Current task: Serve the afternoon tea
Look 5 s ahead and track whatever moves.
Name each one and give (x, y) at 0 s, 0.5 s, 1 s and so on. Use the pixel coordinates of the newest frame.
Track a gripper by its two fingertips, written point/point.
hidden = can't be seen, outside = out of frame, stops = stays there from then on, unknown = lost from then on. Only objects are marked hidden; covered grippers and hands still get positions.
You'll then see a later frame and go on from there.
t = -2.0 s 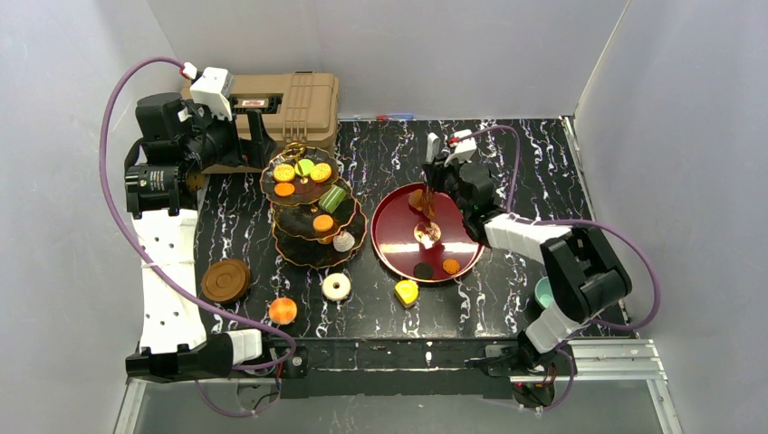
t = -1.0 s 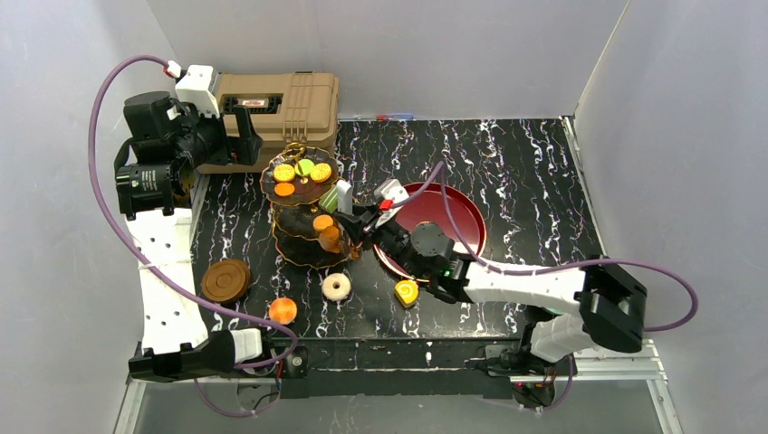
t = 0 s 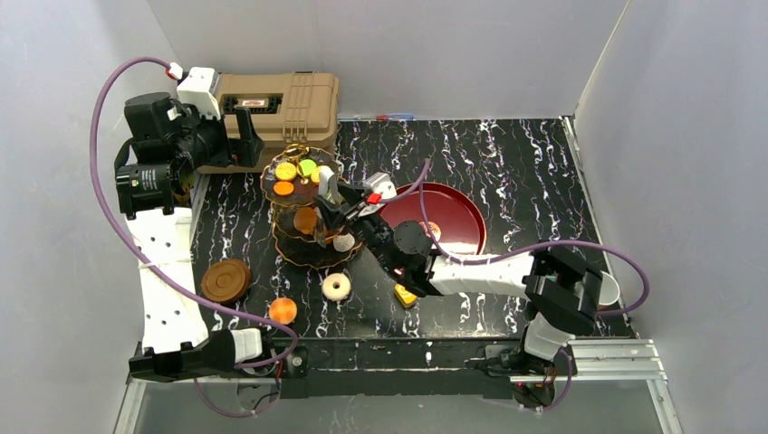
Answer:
metal serving tongs: (324, 201) (368, 243) (399, 250) (408, 257) (409, 258) (411, 258) (413, 256) (413, 257) (420, 250) (422, 229) (429, 238)
robot's right gripper: (314, 195)/(334, 182) (348, 171)/(350, 169) (374, 195)/(393, 186) (405, 232)/(423, 228) (398, 244)/(413, 241) (397, 246)/(409, 242) (395, 238)/(411, 233) (399, 250)/(420, 245) (413, 245)/(413, 245) (414, 228)/(415, 228) (411, 240)/(431, 225)

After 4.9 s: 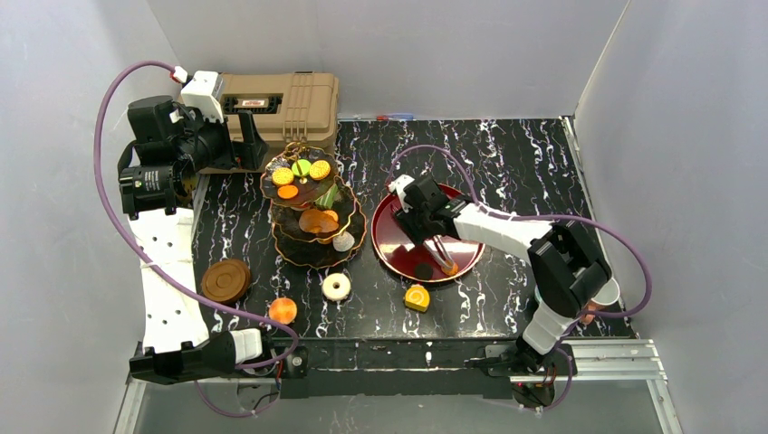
metal serving tongs: (430, 240) (427, 229) (426, 224) (436, 210) (446, 196) (453, 189) stops
round red tray: (428, 233) (428, 233) (428, 233) (442, 211) (457, 189) (462, 181) stops
brown wooden saucer: (226, 279) (226, 279) (226, 279) (226, 279) (226, 279) (226, 279) (226, 279) (227, 279) (229, 278) (231, 280) (252, 292)
brown wooden saucer: (226, 284) (226, 284) (226, 284) (226, 284) (226, 284) (226, 284) (226, 284) (226, 284) (226, 284) (226, 284) (212, 292)
small orange cookie: (450, 269) hidden hidden hidden hidden hidden (482, 211) stops
robot's left gripper: (231, 142)/(269, 145) (231, 142)/(269, 145) (231, 142)/(269, 145) (231, 142)/(269, 145) (231, 142)/(269, 146) (231, 147)/(269, 151) (187, 196)/(223, 199) (179, 257)/(207, 264) (179, 267)/(201, 277) (217, 271)/(232, 279) (245, 268)/(261, 276)
robot's right gripper: (413, 239)/(427, 227) (381, 245)/(408, 224) (378, 281)/(383, 277) (399, 268)/(402, 266) (432, 232)/(435, 231) (413, 211)/(426, 205) (390, 234)/(420, 222) (380, 264)/(409, 247) (382, 261)/(412, 245) stops

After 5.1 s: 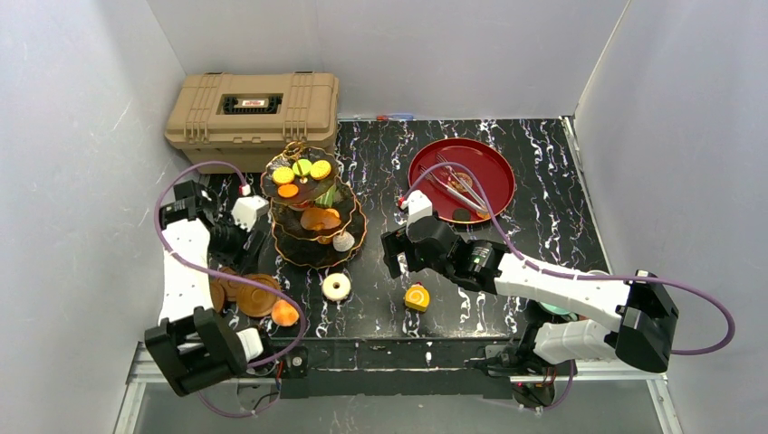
brown croissant pastry: (319, 219) (319, 219) (319, 219) (319, 219) (319, 219) (317, 219) (321, 212) (344, 201) (371, 198) (383, 200) (385, 203)
three-tier cake stand: (313, 207) (313, 207) (313, 207) (313, 207) (313, 207) (311, 206) (313, 198) (334, 192) (356, 192) (368, 193) (370, 194)
robot's left gripper: (241, 260)/(258, 270) (229, 287)/(247, 295) (230, 255)/(250, 263) (231, 255)/(251, 263) (229, 251)/(248, 259) (226, 249)/(247, 256) (225, 248)/(246, 256) (225, 248)/(245, 255) (224, 247)/(245, 254) (224, 246)/(245, 254) (216, 259)/(236, 271)
robot's right gripper: (385, 259)/(417, 244) (380, 261)/(410, 246) (325, 196)/(359, 176) (280, 163)/(307, 137) (286, 170)/(303, 145) (292, 157)/(294, 154) (309, 138)/(309, 138) (329, 130)/(329, 130) (342, 135)/(342, 135) (355, 144)/(359, 137) (356, 143)/(381, 113)

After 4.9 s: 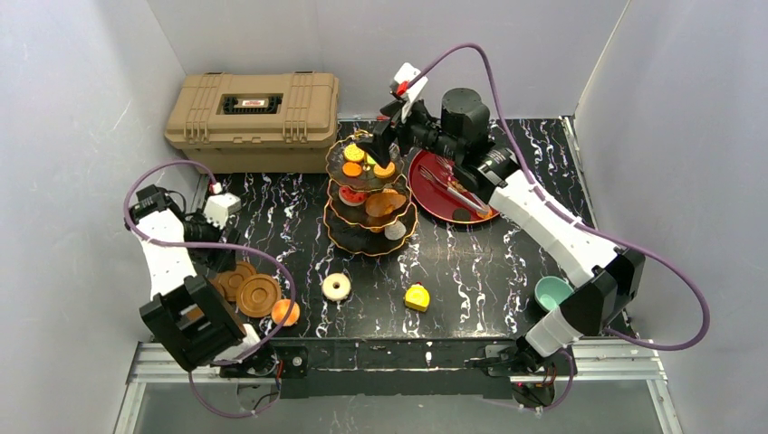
brown wooden saucer: (258, 295) (258, 295) (259, 298) (263, 300) (265, 299) (266, 298) (277, 296) (301, 299) (317, 301) stops
brown wooden saucer: (236, 283) (236, 283) hidden hidden (244, 284) hidden (248, 281) (263, 278) (275, 276) stops
round orange bun: (286, 312) (286, 312) (287, 314) (291, 317) (291, 317) (292, 317) (296, 318) (307, 329) (312, 334) stops
robot's left gripper: (216, 256)/(237, 267) (229, 275)/(244, 293) (242, 281)/(250, 302) (277, 282)/(282, 299) (301, 267)/(306, 287) (236, 278)/(244, 300) (250, 278)/(252, 289) (280, 277)/(280, 289) (318, 277)/(320, 290) (287, 266)/(293, 283) (293, 247)/(304, 263)
robot's right gripper: (356, 143)/(380, 112) (350, 182)/(374, 151) (364, 190)/(390, 162) (371, 191)/(398, 165) (375, 194)/(404, 169) (377, 196)/(405, 171) (378, 196)/(406, 171) (378, 196)/(407, 170) (383, 204)/(411, 180) (397, 214)/(428, 195) (456, 217)/(493, 225)

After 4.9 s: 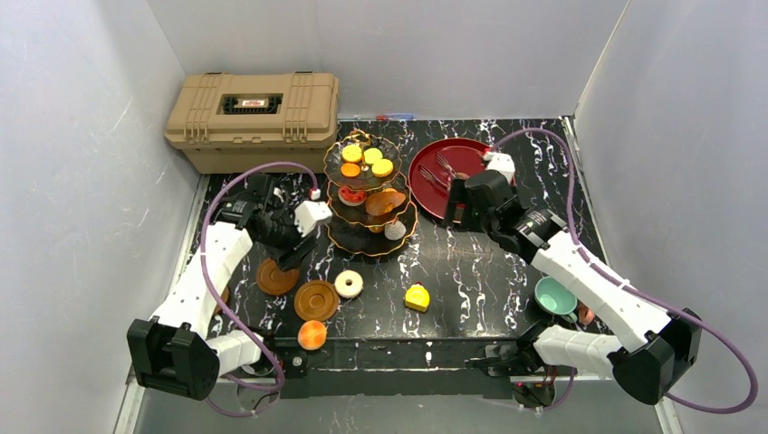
mint green cup: (554, 295) (554, 295) (554, 295) (553, 295) (539, 282) (491, 256) (463, 248) stops
robot's left gripper: (293, 251)/(302, 266) (297, 235)/(309, 249) (294, 229)/(307, 243) (291, 229)/(304, 243) stops
robot's right gripper: (447, 213)/(484, 218) (513, 247)/(547, 269) (535, 258)/(562, 283) (532, 271)/(555, 291) (531, 274)/(533, 276) (469, 250)/(472, 250) (433, 241)/(463, 246) (474, 214)/(505, 220) (470, 226)/(494, 234) (479, 225)/(500, 233) (494, 227)/(505, 230)

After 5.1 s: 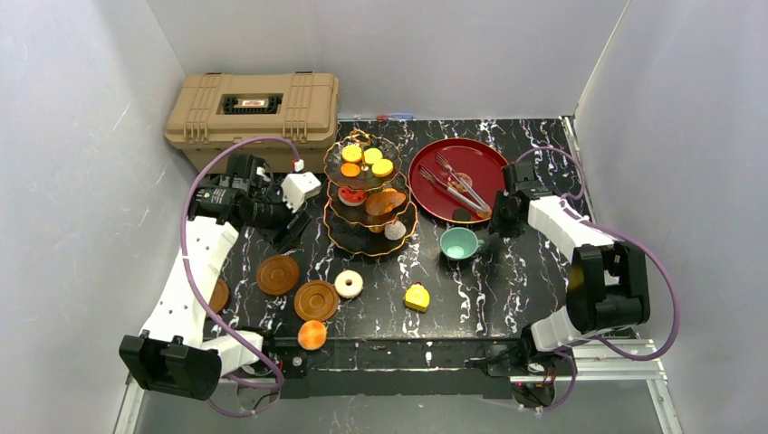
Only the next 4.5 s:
mint green cup: (458, 245) (457, 245) (453, 246) (452, 246) (450, 245) (449, 245) (450, 235) (439, 237) (405, 244) (312, 251)
robot's left gripper: (287, 229)/(301, 244) (287, 229)/(301, 245) (286, 229)/(300, 245) (285, 230)/(299, 246) (281, 231)/(295, 248) (280, 230)/(294, 247) (278, 228)/(293, 246) (277, 228)/(292, 245) (255, 220)/(274, 225) (222, 210)/(248, 209)
robot's right gripper: (491, 232)/(501, 234) (478, 240)/(486, 242) (474, 249)/(496, 254) (456, 259)/(480, 257) (445, 266)/(466, 261) (453, 264)/(470, 261) (454, 257)/(459, 256) (448, 260)/(449, 259) (420, 267)/(421, 267) (328, 276)/(329, 275)

